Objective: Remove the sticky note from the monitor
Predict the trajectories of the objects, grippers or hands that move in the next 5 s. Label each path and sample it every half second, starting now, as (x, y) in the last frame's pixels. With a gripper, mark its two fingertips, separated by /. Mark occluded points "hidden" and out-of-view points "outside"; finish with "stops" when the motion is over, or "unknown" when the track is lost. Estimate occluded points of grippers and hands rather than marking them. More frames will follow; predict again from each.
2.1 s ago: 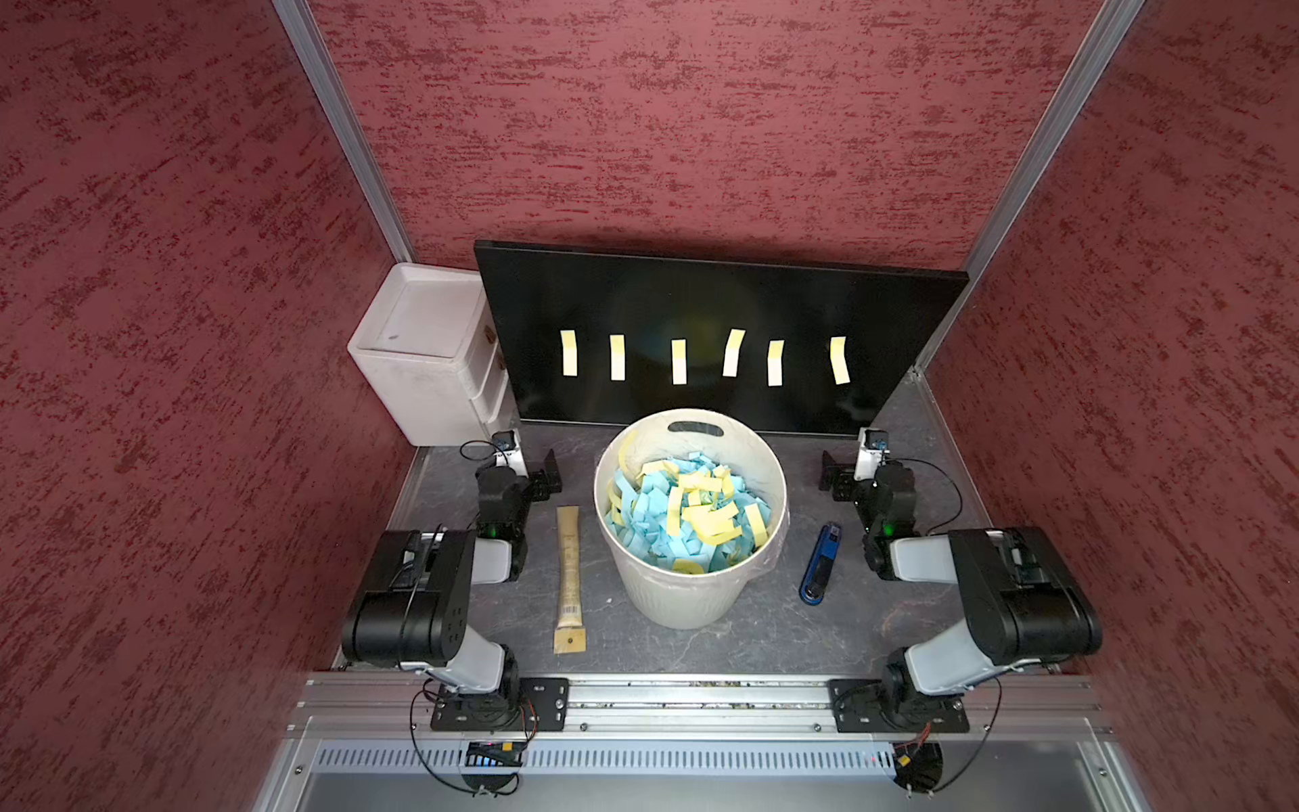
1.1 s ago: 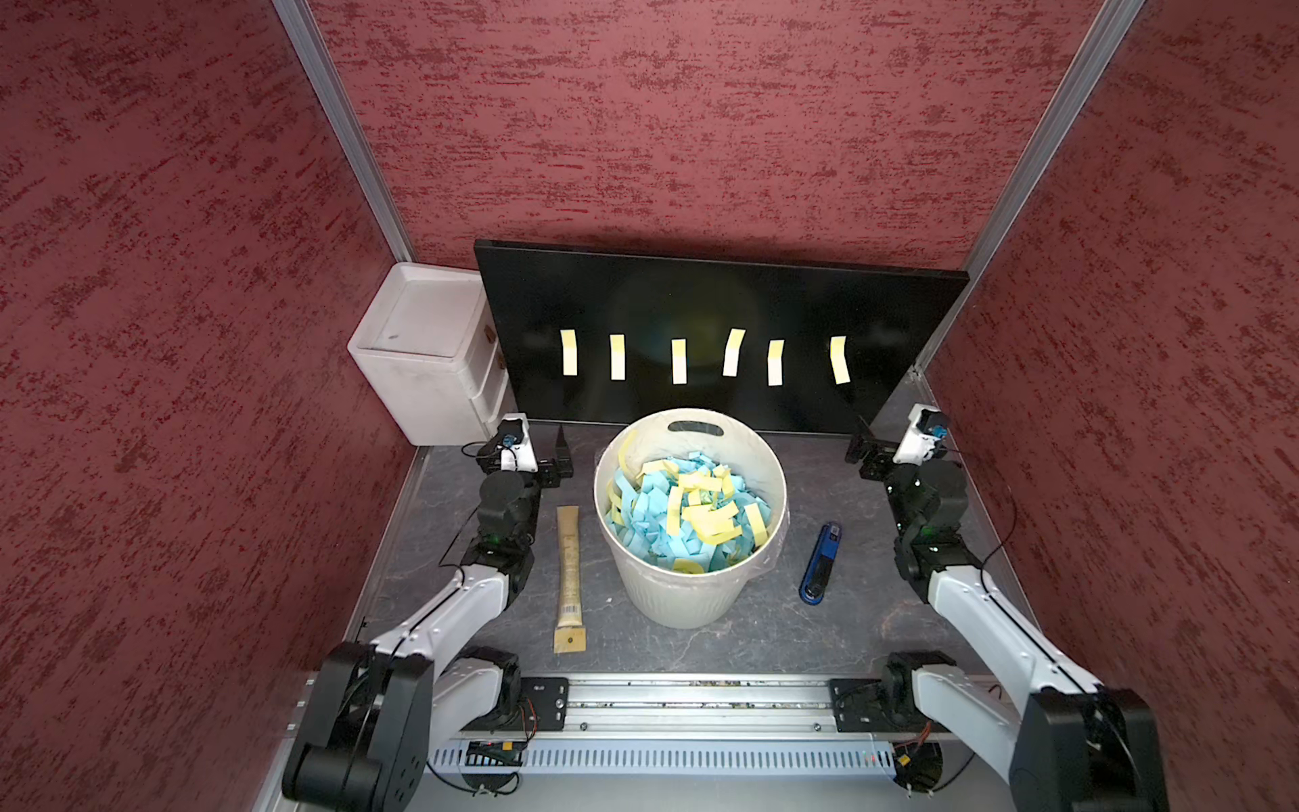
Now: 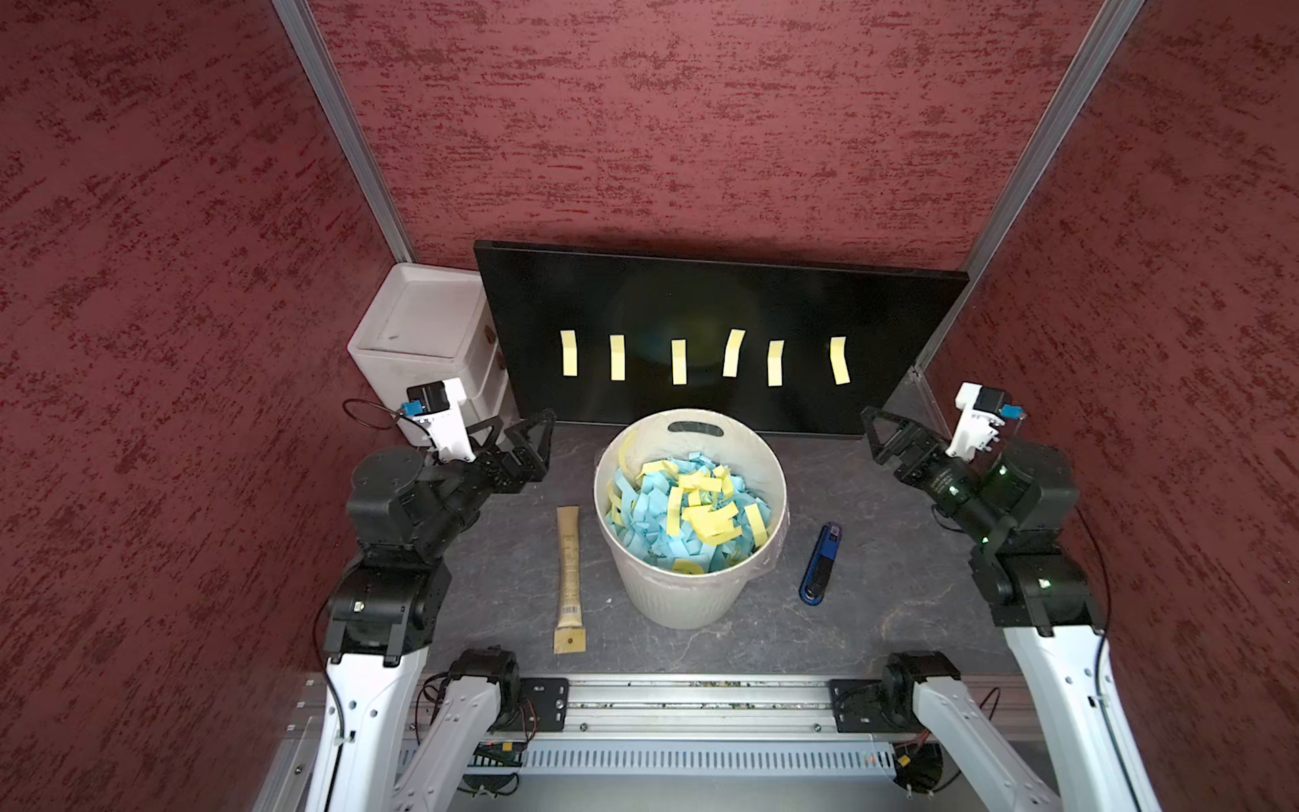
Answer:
yellow sticky note: (838, 359) (838, 359) (838, 359) (838, 359) (838, 359) (839, 365) (839, 375) (833, 393) (823, 419) (769, 448) (717, 459)
robot's left gripper: (503, 419)/(553, 413) (532, 443)/(576, 443) (524, 447)/(566, 444) stops
robot's right gripper: (865, 409)/(898, 426) (844, 384)/(858, 404) (842, 365)/(849, 384) (842, 362)/(845, 374) (843, 370)/(845, 375) (845, 373)/(846, 374) (849, 384)/(849, 384) (841, 407)/(842, 407) (837, 435)/(837, 435) (784, 467)/(785, 466) (729, 470)/(730, 469)

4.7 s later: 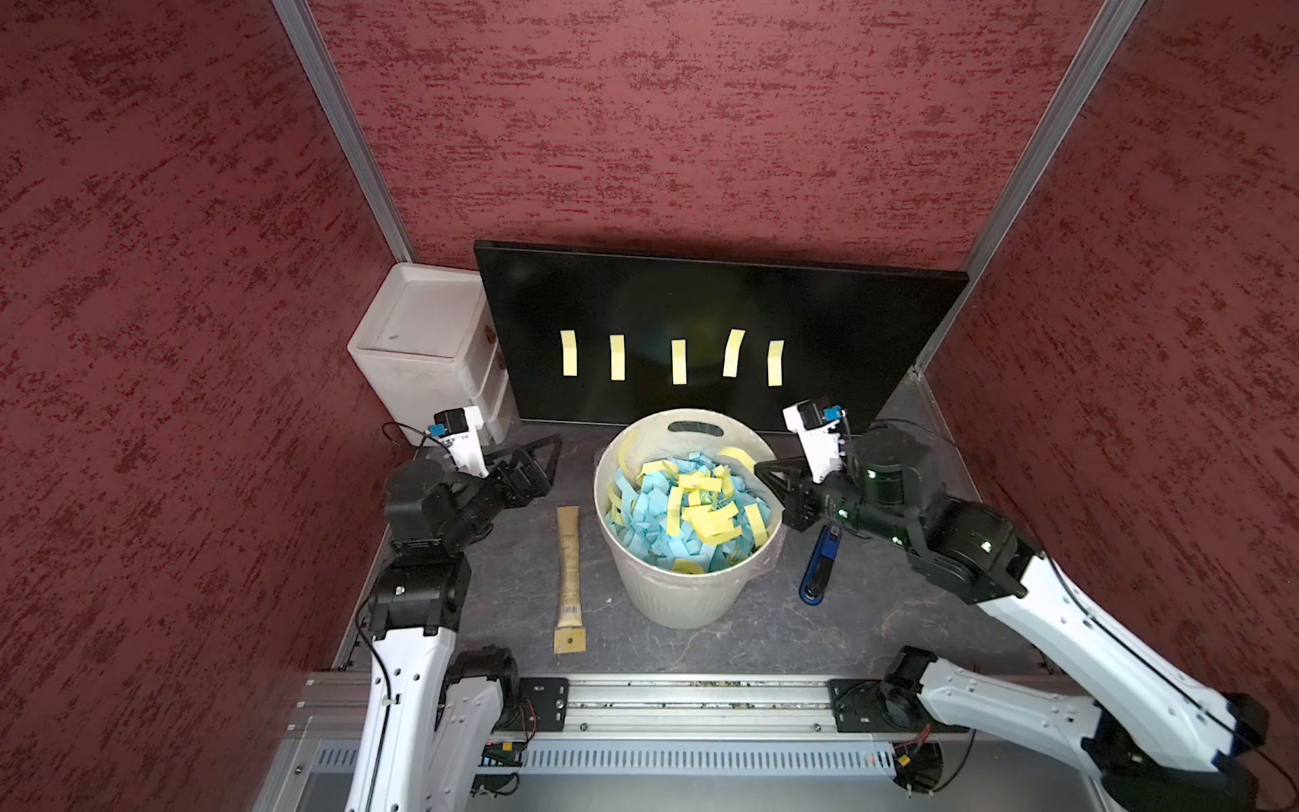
yellow sticky note: (739, 459) (702, 459) (714, 472) (723, 477) stops
robot's right gripper: (757, 469)/(757, 468) (719, 465)/(720, 464) (709, 461)/(725, 451) (719, 449)/(736, 439) (772, 415)/(796, 409) (791, 391)/(805, 396) (778, 377)/(785, 383) (780, 376)/(782, 379) (785, 380)/(785, 381) (790, 385)/(791, 386) (794, 395)/(795, 395)

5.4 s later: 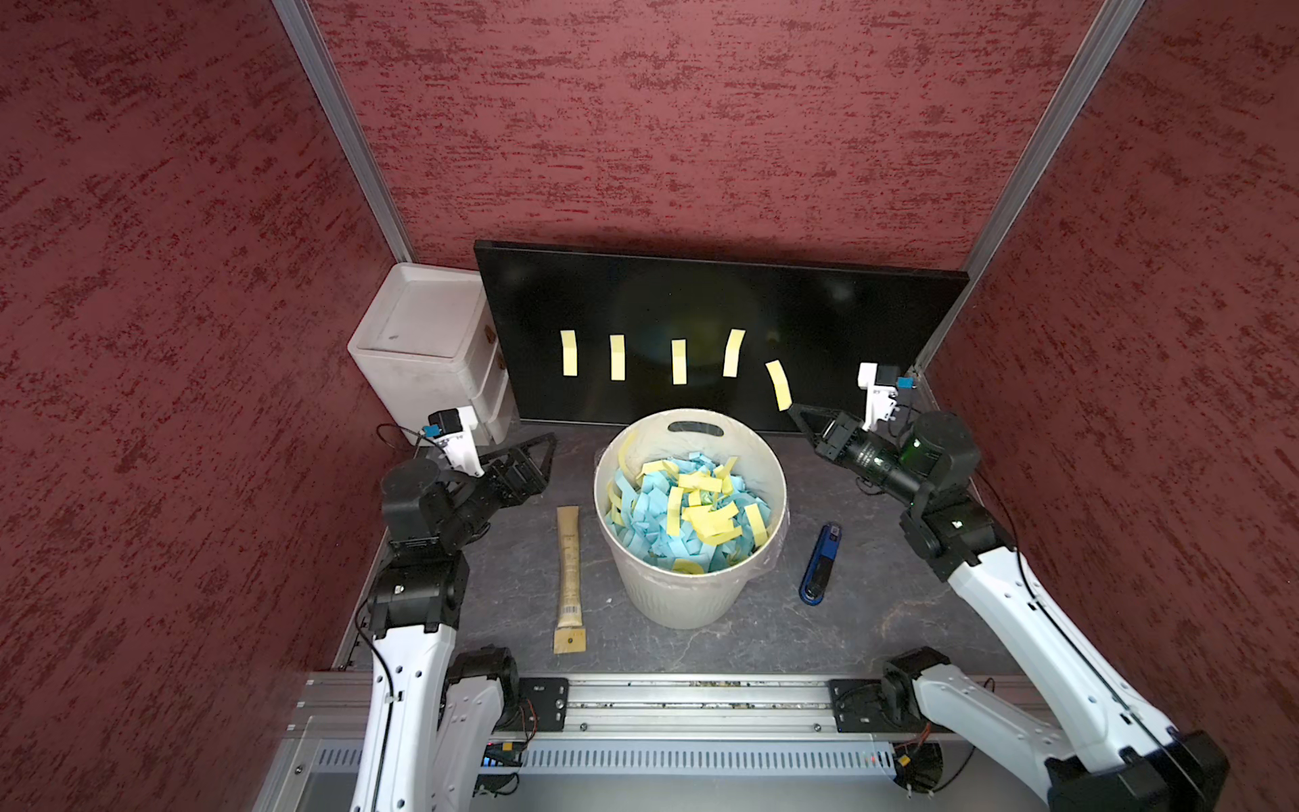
yellow sticky note: (779, 384) (745, 400) (705, 433) (681, 458) (679, 470) (687, 477) stops
robot's left gripper: (517, 448)/(554, 437) (517, 449)/(554, 437) (517, 448)/(555, 437) (517, 448)/(554, 437) (517, 448)/(554, 437) (520, 448)/(556, 435) (531, 437)/(560, 417) (538, 412)/(559, 390) (557, 387)/(573, 367) (560, 377)/(572, 363) (563, 369)/(571, 360)
robot's right gripper: (792, 406)/(792, 407) (762, 421)/(763, 421) (721, 452)/(722, 451) (703, 464)/(704, 463) (698, 460)/(705, 454) (723, 454)/(741, 440) (759, 468)/(812, 438) (803, 455)/(864, 435) (822, 454)/(885, 437) stops

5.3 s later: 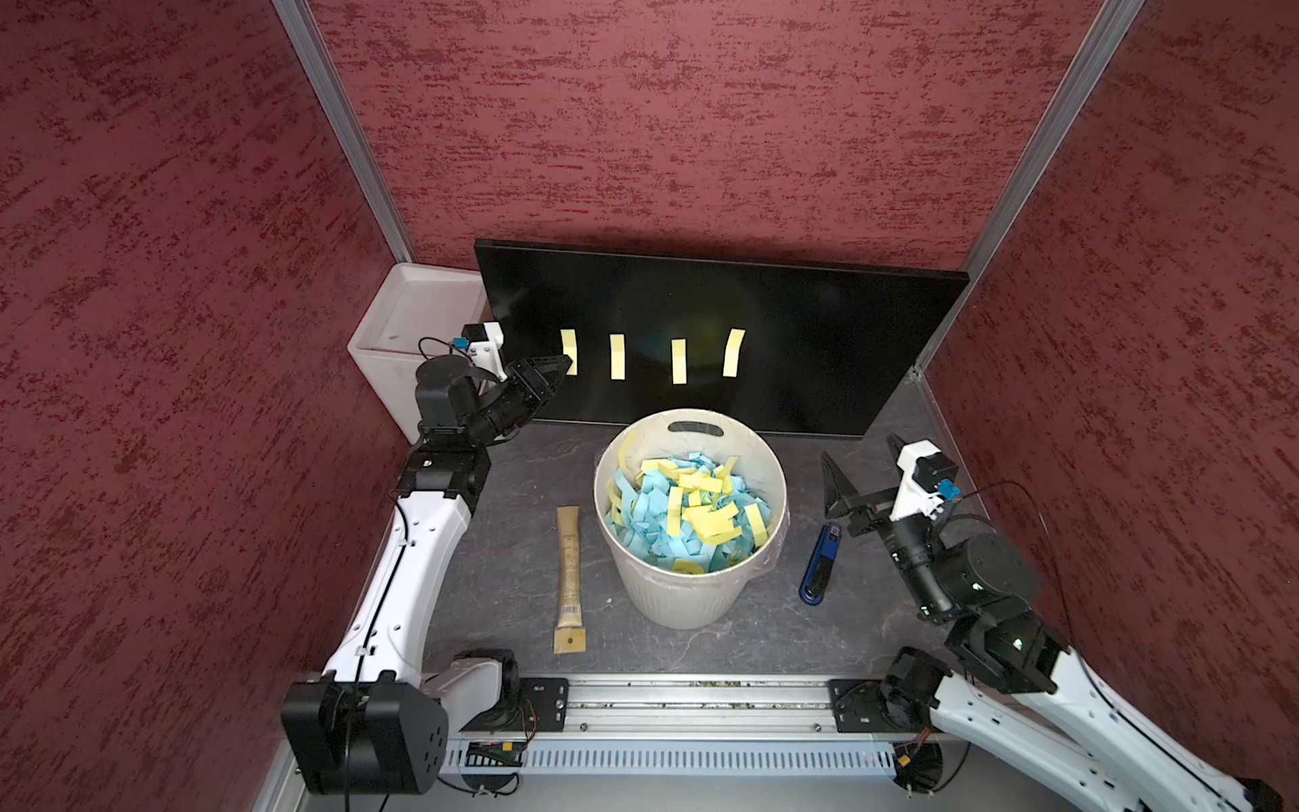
yellow sticky note: (568, 353) (570, 351) (570, 353) (575, 360) (589, 378) (621, 406) (662, 435) (676, 442) (675, 467) stops
robot's left gripper: (565, 366)/(570, 360) (566, 364)/(569, 360) (567, 365)/(568, 364) (566, 371)/(567, 370) (580, 390)/(581, 389) (613, 418)/(613, 418) (654, 451)/(655, 452) (666, 452)/(668, 453) (659, 448)/(675, 453) (629, 433)/(674, 443) (581, 426)/(632, 432)
robot's right gripper: (824, 454)/(887, 438) (822, 454)/(886, 437) (822, 454)/(886, 437) (821, 454)/(885, 438) (820, 457)/(882, 440) (817, 457)/(880, 440) (815, 457)/(878, 440) (813, 457)/(876, 440) (812, 457)/(874, 440) (806, 450)/(868, 433) (782, 417)/(841, 399)

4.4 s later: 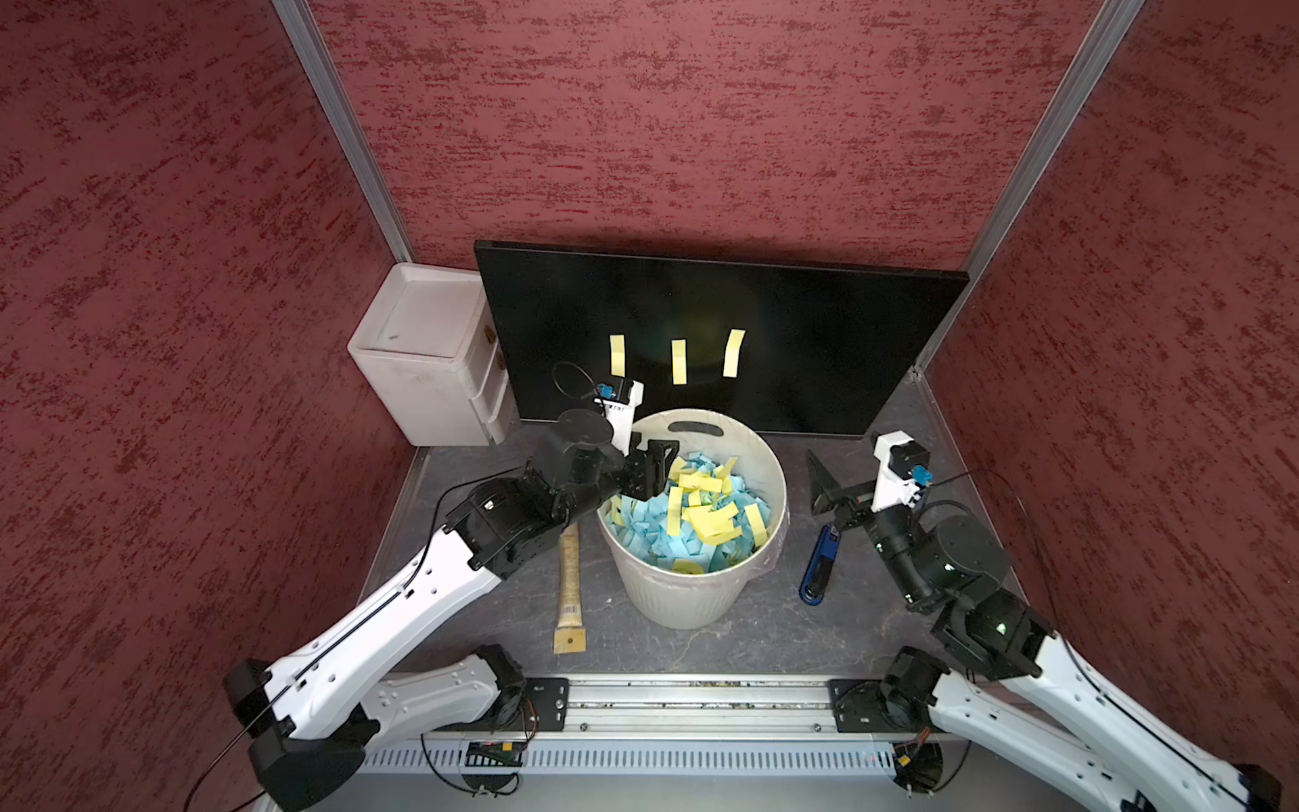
yellow sticky note: (733, 353) (733, 353) (733, 353) (733, 353) (733, 353) (733, 353) (733, 353) (733, 359) (745, 366) (739, 397) (722, 436)
robot's left gripper: (641, 436)/(677, 445) (593, 427)/(645, 435) (561, 433)/(610, 433) (564, 437)/(610, 436) (565, 437)/(610, 435) (566, 438)/(611, 437) (565, 439)/(609, 438) (564, 438)/(608, 436) stops
robot's right gripper: (807, 453)/(869, 436) (788, 424)/(848, 406) (765, 393)/(811, 383) (747, 381)/(768, 384) (735, 372)/(743, 376) (735, 366)/(739, 368) (738, 364)/(739, 365) (741, 372)/(741, 372) (753, 381)/(753, 381) (748, 414)/(749, 414) (732, 454)/(732, 454)

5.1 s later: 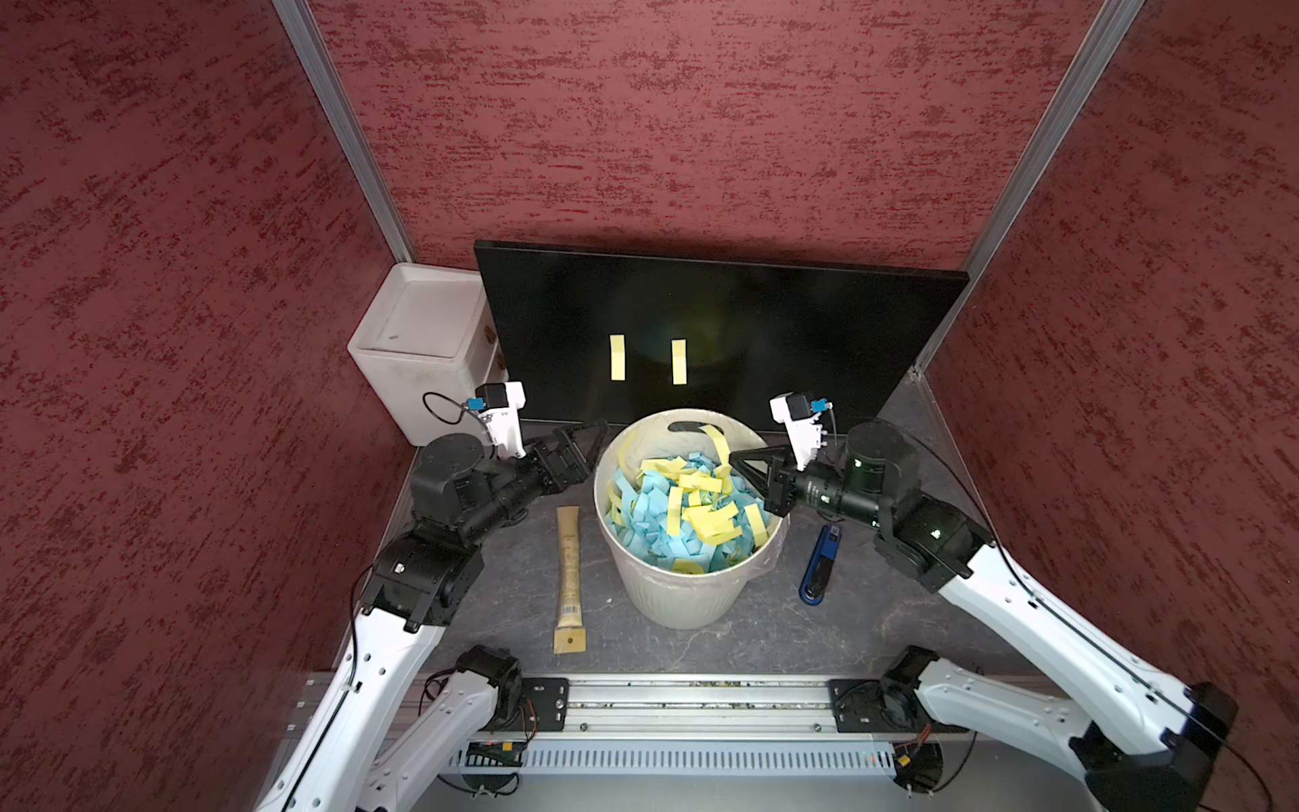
yellow sticky note: (617, 357) (617, 357) (617, 357) (617, 357) (617, 357) (617, 357) (617, 357) (617, 357) (616, 358) (622, 367) (633, 378)
robot's left gripper: (568, 435)/(606, 424) (565, 434)/(598, 418) (564, 436)/(598, 416) (577, 423)/(609, 402) (589, 397)/(615, 379) (608, 387)/(629, 371) (612, 374)/(625, 365) (614, 370)/(618, 367) (613, 373)/(614, 373) (612, 379)/(613, 378) (642, 410)/(643, 410)
robot's right gripper: (731, 457)/(731, 457) (725, 462)/(727, 460) (726, 461)/(736, 453) (748, 476)/(776, 451) (784, 475)/(829, 445) (815, 471)/(864, 447) (824, 468)/(875, 447) stops

